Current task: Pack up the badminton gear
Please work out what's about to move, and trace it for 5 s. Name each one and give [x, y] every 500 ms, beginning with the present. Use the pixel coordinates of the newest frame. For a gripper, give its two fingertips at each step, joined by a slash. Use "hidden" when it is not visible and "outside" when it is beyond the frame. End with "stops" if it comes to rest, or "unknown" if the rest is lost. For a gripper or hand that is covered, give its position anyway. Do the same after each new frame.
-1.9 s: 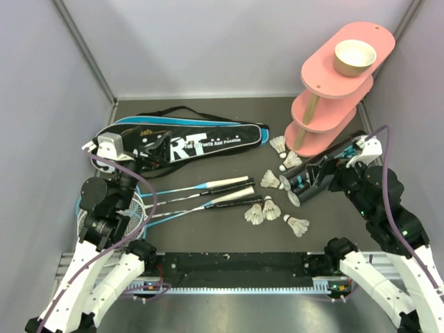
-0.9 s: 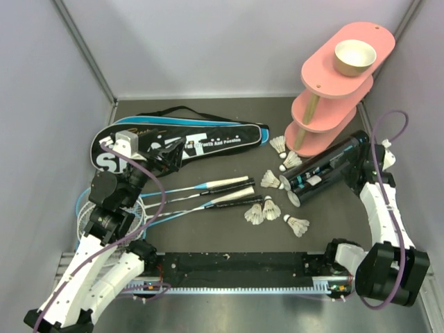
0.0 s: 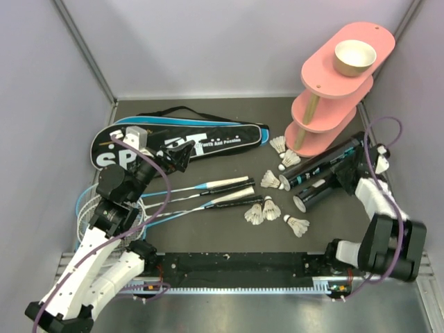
black shuttlecock tube: [339, 178] [307, 174] [275, 170] [252, 168] [238, 166] [226, 169] [217, 179] [216, 185] [221, 183] stops
clear plastic tube lid: [300, 204] [281, 160] [262, 116] [251, 98] [247, 103] [246, 114] [247, 136] [244, 147] [242, 146] [243, 145] [230, 140]
white feather shuttlecock: [255, 214] [255, 214] [255, 214] [255, 214] [255, 214] [255, 214] [255, 214] [255, 214] [251, 212] [246, 209] [246, 209]
robot's left gripper: [171, 131]/[194, 140] [225, 136]/[235, 142] [251, 133]/[257, 140] [252, 132]/[261, 138] [255, 137]/[262, 142] [229, 152]/[239, 168] [229, 166]/[236, 184] [227, 172]/[234, 189] [229, 170]/[236, 187] [231, 167]/[237, 184] [228, 168]/[237, 182]
robot's right gripper: [335, 172]/[345, 185] [330, 159]/[345, 160] [273, 172]/[280, 164] [249, 172]/[259, 163] [239, 173]/[251, 164] [264, 145]/[285, 135] [247, 147]/[254, 142] [242, 155]/[242, 155] [234, 154]/[234, 154] [264, 137]/[265, 136] [233, 180]/[246, 167]

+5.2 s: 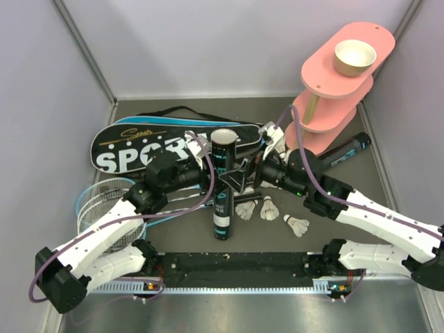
black shuttlecock tube: [223, 185] [220, 186] [218, 188] [220, 188] [226, 189] [238, 197] [246, 203] [247, 204] [247, 203] stops
clear plastic tube lid: [223, 137] [214, 136] [204, 136] [198, 135] [197, 138] [203, 157] [207, 169] [207, 171] [207, 171] [208, 170] [212, 173]
robot's left gripper: [227, 168]/[237, 181] [216, 167]/[228, 178] [216, 170]/[227, 180] [216, 168]/[227, 173] [190, 166]/[207, 174] [198, 159]/[208, 170] [212, 178]/[214, 181] [207, 170]/[213, 178] [212, 175]/[216, 180] [213, 175]/[213, 175] [216, 180]/[216, 180]
robot's right gripper: [220, 174]/[235, 160] [207, 171]/[225, 157] [234, 186]/[251, 170] [208, 199]/[224, 180] [222, 196]/[233, 184] [237, 210]/[245, 194] [237, 212]/[245, 196] [238, 213]/[245, 197] [238, 214]/[245, 198] [237, 211]/[245, 195] [220, 199]/[234, 176]

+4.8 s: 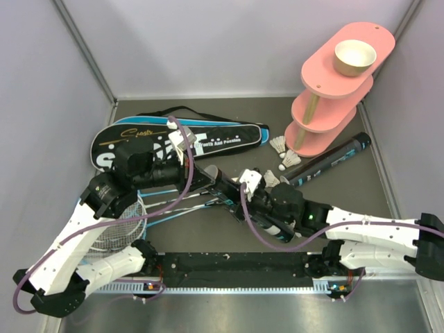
black shuttlecock tube: [250, 204] [251, 196] [268, 196] [283, 194] [283, 197] [260, 196] [243, 187] [225, 175] [200, 161] [190, 158] [189, 159]
clear plastic tube lid: [210, 173] [214, 171] hidden [221, 163] [240, 169] [241, 169] hidden hidden [241, 169] stops
robot's left gripper: [215, 181]/[215, 181] [218, 182]/[218, 182] [211, 152]/[211, 152] [230, 161]/[230, 161] [232, 160]/[250, 162] [218, 168]/[230, 184] [234, 182]/[246, 201] [219, 176]/[232, 187] [189, 154]/[204, 167] [180, 160]/[197, 173] [181, 160]/[197, 173]
robot's right gripper: [224, 204]/[238, 180] [228, 194]/[238, 177] [245, 186]/[258, 172] [265, 181]/[280, 169] [264, 184]/[278, 172] [247, 172]/[262, 168] [234, 159]/[248, 159] [242, 160]/[266, 158] [248, 209]/[266, 198] [250, 213]/[256, 208] [252, 204]/[252, 204]

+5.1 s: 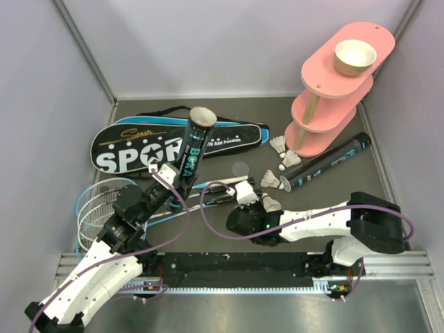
black shuttlecock tube: [190, 159] [204, 171] [218, 187] [218, 192] [219, 193] [219, 190] [218, 188] stops
white feather shuttlecock: hidden [276, 179] [276, 165] [260, 177] [250, 178] [249, 172] [247, 168] [245, 165] [244, 163] [246, 164] [247, 165]
white feather shuttlecock: [271, 204] [271, 205] [271, 205] [271, 205] [271, 205] [271, 205] [271, 205] [271, 205] [272, 203] [279, 179] [275, 146]
robot's left gripper: [182, 161]/[198, 174] [197, 171]/[208, 187] [210, 183]/[217, 203] [213, 187]/[219, 208] [214, 190]/[219, 210] [211, 184]/[218, 204] [205, 179]/[214, 198] [206, 179]/[215, 198] [207, 180]/[216, 200] [209, 181]/[217, 201] [210, 183]/[218, 202]
robot's right gripper: [254, 203]/[254, 203] [284, 174]/[284, 174] [286, 153]/[286, 153] [264, 164]/[264, 164] [252, 174]/[257, 169] [292, 175]/[311, 163] [274, 212]/[295, 211] [269, 201]/[278, 211] [272, 198]/[273, 201] [281, 172]/[281, 172] [271, 154]/[271, 154]

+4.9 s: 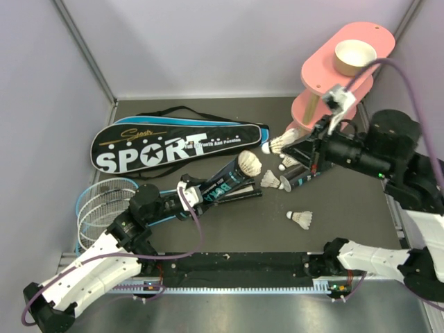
white feather shuttlecock: [280, 142] [253, 161] hidden [248, 163] [247, 163] [247, 162] [246, 163] [245, 164] [243, 165] hidden hidden
white feather shuttlecock: [300, 219] [300, 219] [300, 219] [300, 219] [300, 219] [300, 219] [286, 203] [268, 182] [255, 166] [255, 165] [248, 165]
robot's right gripper: [280, 147]/[280, 147] [250, 176]/[256, 168] [232, 181]/[240, 171] [235, 176]/[247, 164] [303, 168]/[327, 175] [300, 214]/[317, 227] [299, 207]/[299, 207] [292, 149]/[292, 149] [252, 171]/[252, 171] [256, 168]/[256, 168] [264, 159]/[264, 159]

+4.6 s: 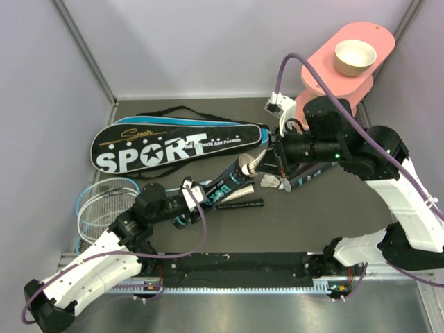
black shuttlecock tube: [214, 191] [214, 191] [215, 190] [215, 189] [214, 186] [211, 182] [203, 174] [196, 167] [199, 169] [202, 170] [211, 178]
clear plastic tube lid: hidden hidden hidden hidden hidden hidden hidden [240, 165] [245, 156] [249, 147] [254, 144]
white feather shuttlecock: [255, 164] [247, 165] [239, 166] [236, 165] [236, 163] [233, 158] [220, 147] [210, 138] [214, 140] [219, 142] [233, 156]
robot's left gripper: [208, 188]/[216, 207] [211, 186]/[218, 206] [210, 188]/[217, 207] [210, 187]/[217, 206] [209, 188]/[217, 206] [204, 178]/[214, 196] [187, 166]/[202, 181] [186, 165]/[202, 180] [189, 166]/[204, 181] [194, 168]/[208, 184] [208, 179]/[217, 198]
robot's right gripper: [255, 168]/[255, 168] [262, 160]/[262, 160] [230, 177]/[239, 168] [222, 177]/[235, 165] [210, 184]/[226, 173] [287, 145]/[309, 143] [249, 164]/[257, 164] [243, 164]/[250, 165] [245, 164]/[247, 164] [258, 147]/[258, 147] [276, 125]/[276, 125]

